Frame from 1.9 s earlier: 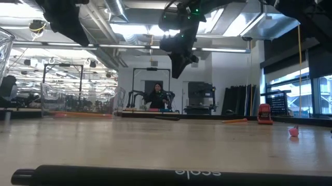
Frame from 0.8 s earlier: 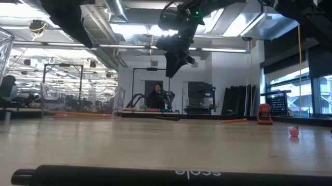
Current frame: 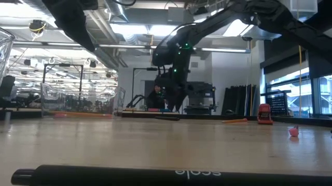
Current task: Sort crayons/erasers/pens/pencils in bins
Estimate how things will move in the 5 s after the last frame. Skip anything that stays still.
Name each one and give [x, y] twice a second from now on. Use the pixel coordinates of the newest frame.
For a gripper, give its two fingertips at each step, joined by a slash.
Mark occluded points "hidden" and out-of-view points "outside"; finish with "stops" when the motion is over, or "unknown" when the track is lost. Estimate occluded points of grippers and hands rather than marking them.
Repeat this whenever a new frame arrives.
black pen: [167, 118] [167, 118] [167, 118] [165, 118] [165, 118] [164, 114] [154, 103] [138, 89] [115, 69] hidden hidden
robot's left gripper: [93, 50]/[93, 50] [93, 51]/[94, 51] [94, 51]/[94, 51] [94, 51]/[94, 51] [94, 51]/[94, 51] [93, 51]/[94, 51] [93, 52]/[93, 51] [77, 56]/[76, 56] [58, 54]/[58, 53] [44, 53]/[44, 51] [20, 45]/[17, 41]
robot's right gripper: [170, 109]/[176, 109] [170, 117]/[176, 116] [170, 121]/[176, 120] [173, 121]/[176, 121] [177, 122]/[178, 122] [178, 119]/[180, 119] [170, 103]/[171, 103] [157, 89]/[158, 89] [131, 74]/[133, 75] [95, 38]/[97, 40] outside

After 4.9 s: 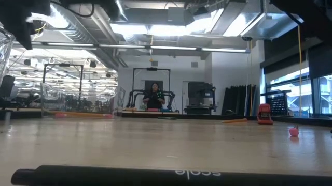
robot's left gripper: [29, 49]/[27, 46] [6, 25]/outside [9, 19]/outside [15, 10]/[6, 2] [21, 3]/outside outside [68, 21]/[61, 16] [102, 33]/[97, 29] [112, 33]/[107, 29] [111, 12]/[104, 7] outside
robot's right gripper: outside outside outside outside outside [85, 37]/[85, 38] [157, 51]/[157, 51] [185, 20]/[185, 20] outside outside outside

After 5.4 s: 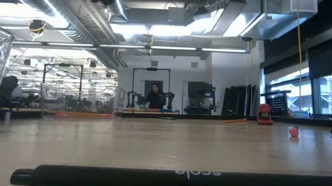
black pen with white logo: [182, 178] [182, 178] [182, 178] [182, 178] [182, 178] [182, 178] [182, 178] [182, 178] [182, 178] [183, 175] [192, 162]
robot's left gripper: [108, 2]/outside [111, 1]/outside [115, 2]/outside [120, 48]/[104, 32] [89, 118]/[61, 117] [107, 108]/[82, 105] [108, 127]/[78, 128] [101, 163]/[67, 179] [104, 176]/outside [112, 174]/outside [111, 178]/[101, 185]

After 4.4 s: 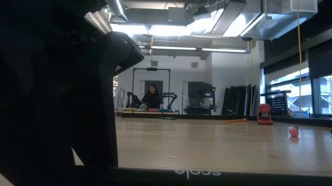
black pen with white logo: [182, 178] [190, 165] [198, 152] [197, 106] [174, 26] hidden hidden hidden hidden hidden hidden
robot's left gripper: [112, 174]/outside [112, 177]/outside [108, 178]/[103, 182] [123, 118]/[120, 119] [114, 18]/[112, 15] outside outside outside outside outside outside

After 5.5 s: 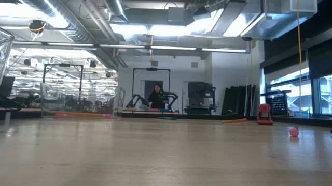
robot's right gripper: outside outside outside outside outside outside outside outside/[247, 16] [288, 71]/[227, 84] outside outside

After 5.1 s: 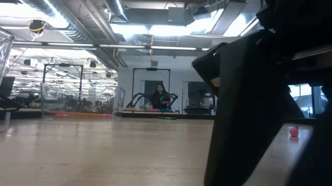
green crayon: hidden [91, 175] [97, 153] [128, 148] [128, 150] [125, 152] [123, 154] [123, 154] [123, 154] [136, 150] [129, 148]
robot's right gripper: outside outside [169, 173]/[169, 173] [174, 159]/[174, 158] [151, 112]/[151, 112] [138, 95]/[139, 100] [137, 143]/[140, 138] [122, 128]/[135, 130] [108, 143]/[125, 142] [120, 151]/[135, 147] [145, 155]/[153, 146]

